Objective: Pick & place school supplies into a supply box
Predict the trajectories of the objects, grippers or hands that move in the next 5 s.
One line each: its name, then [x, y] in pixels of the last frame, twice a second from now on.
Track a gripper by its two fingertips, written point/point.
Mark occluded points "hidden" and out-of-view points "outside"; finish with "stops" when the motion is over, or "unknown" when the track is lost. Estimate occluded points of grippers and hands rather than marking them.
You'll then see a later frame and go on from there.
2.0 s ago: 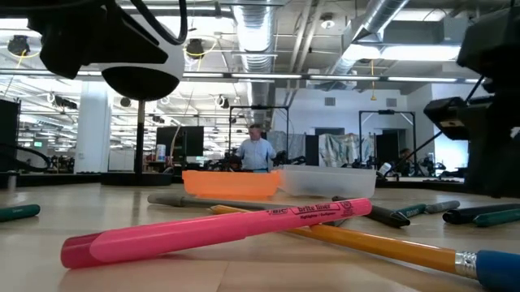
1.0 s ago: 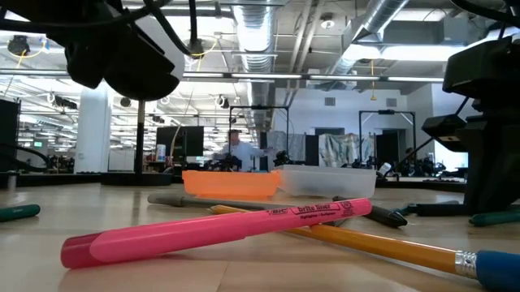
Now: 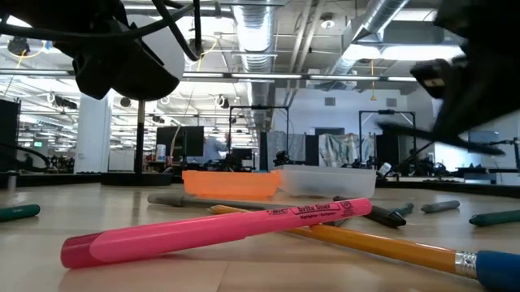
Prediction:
black pen: [441, 139] [347, 106] [321, 144] [322, 152] [323, 187] stops
robot's left gripper: [161, 66]/[169, 79] [163, 66]/[171, 79] [166, 69]/[174, 82] [168, 74]/[177, 86] [175, 88]/[185, 100] [314, 10]/[328, 17] [258, 99]/[251, 108] [216, 175]/[209, 182] [214, 194]/[206, 200] [212, 216]/[205, 224] [211, 220]/[210, 220]
robot's right gripper: [432, 138]/[431, 137] [339, 103]/[339, 103] [313, 139]/[313, 140] [312, 148]/[315, 149] [314, 140]/[317, 140] [353, 59]/[352, 60] [452, 47]/[444, 48] [494, 16]/[482, 17] stops

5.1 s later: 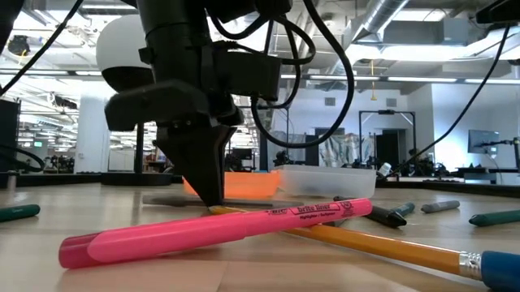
gray pen: [223, 203] [250, 186] [284, 144] [303, 143] [314, 153] [315, 177] [315, 187] stops
robot's left gripper: [214, 217]/[214, 218] [242, 188]/[242, 188] [283, 146]/[283, 146] [304, 145]/[304, 145] [313, 143]/[314, 142] [310, 144]/[313, 143] [310, 144]/[321, 142] [295, 136]/[300, 140] [171, 111]/[159, 122] [118, 76]/[103, 84] [115, 74]/[104, 79]
robot's right gripper: [493, 17]/[482, 19] [493, 17]/[481, 19] [492, 17]/[480, 19] [492, 18]/[480, 20] [494, 19]/[482, 21] [496, 20]/[484, 22] [496, 25]/[483, 27] [488, 65]/[476, 67] [440, 68]/[433, 72] [443, 82]/[434, 86] [367, 129]/[366, 135]

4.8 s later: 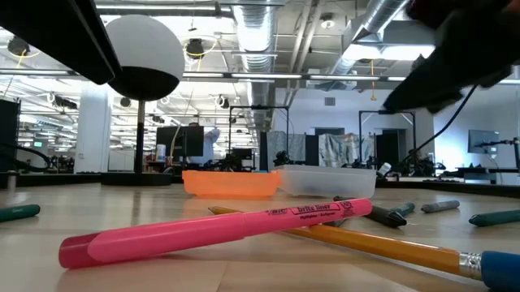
robot's left gripper: [119, 76]/[110, 81] [127, 62]/[117, 69] [130, 60]/[120, 67] [134, 57]/[125, 64] [136, 55]/[127, 62] stops
robot's right gripper: [389, 102]/[384, 108] [342, 150]/[344, 155] [342, 182]/[346, 183] [351, 189]/[353, 189] [351, 177]/[353, 178] [346, 171]/[352, 174] [339, 169]/[350, 174] [335, 165]/[346, 169] [333, 169]/[345, 171] [342, 183]/[355, 183] [343, 191]/[354, 190]

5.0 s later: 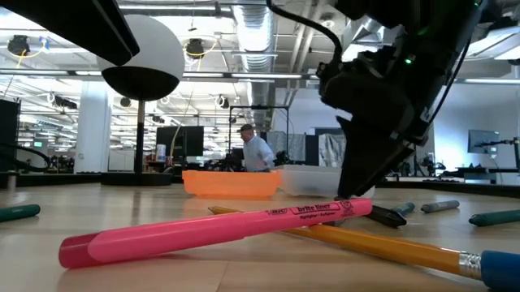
black pen: [370, 212] [400, 211] [408, 211] [410, 211] [414, 210] [418, 209] [420, 208] [420, 206] [395, 189] [352, 163] [315, 143]
green crayon: [510, 216] [510, 216] [510, 216] [510, 216] [496, 215] [478, 214] [459, 211] [450, 210] stops
robot's right gripper: [343, 191]/[354, 190] [349, 208]/[359, 206] [370, 217]/[376, 214] [387, 224]/[392, 221] [405, 228]/[408, 225] [411, 228]/[412, 226] [401, 218]/[401, 218] [388, 203]/[388, 203] [378, 190]/[378, 190] [327, 125]/[328, 125] [301, 141]/[302, 141]

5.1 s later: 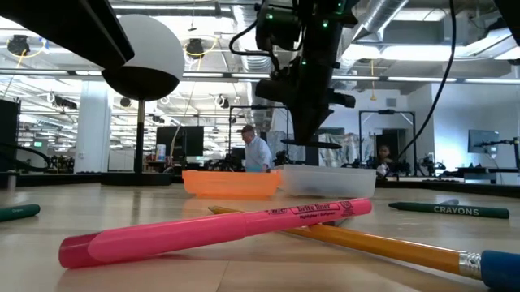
black pen: [311, 144] [314, 186] stops
green crayon: [8, 214] [8, 214] [8, 214] [8, 214] [8, 214] [8, 214] [28, 220] [48, 225] [78, 229] [121, 229] [130, 229]
robot's left gripper: [132, 59]/[122, 67] [132, 59]/[122, 66] [132, 59]/[124, 65] [142, 71]/[138, 78] [105, 92]/[96, 98] outside outside outside outside outside outside
robot's right gripper: [301, 142]/[301, 142] [301, 142]/[306, 142] [302, 134]/[307, 133] [337, 43]/[337, 42] outside outside outside outside outside outside outside

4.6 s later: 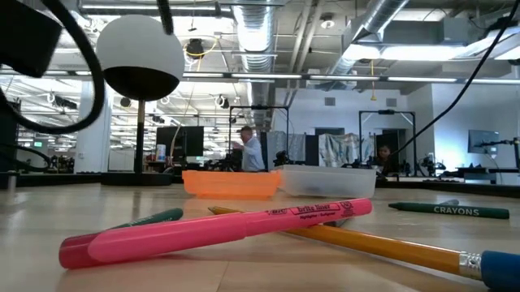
dark blue pen: hidden hidden hidden hidden [91, 144] [243, 118] [301, 132] [293, 145] [292, 158] [307, 185] [307, 185]
robot's left gripper: outside outside outside outside [117, 142]/[117, 143] [250, 117]/[251, 118] [306, 131]/[308, 130] [301, 140]/[303, 140] [301, 148]/[303, 148] [300, 154]/[310, 154] [268, 133]/[273, 142]
robot's right gripper: outside outside outside outside outside outside [453, 7]/[447, 5] [455, 9]/[448, 6] [456, 9]/[449, 7] [454, 10]/[448, 8] [452, 68]/[447, 67]

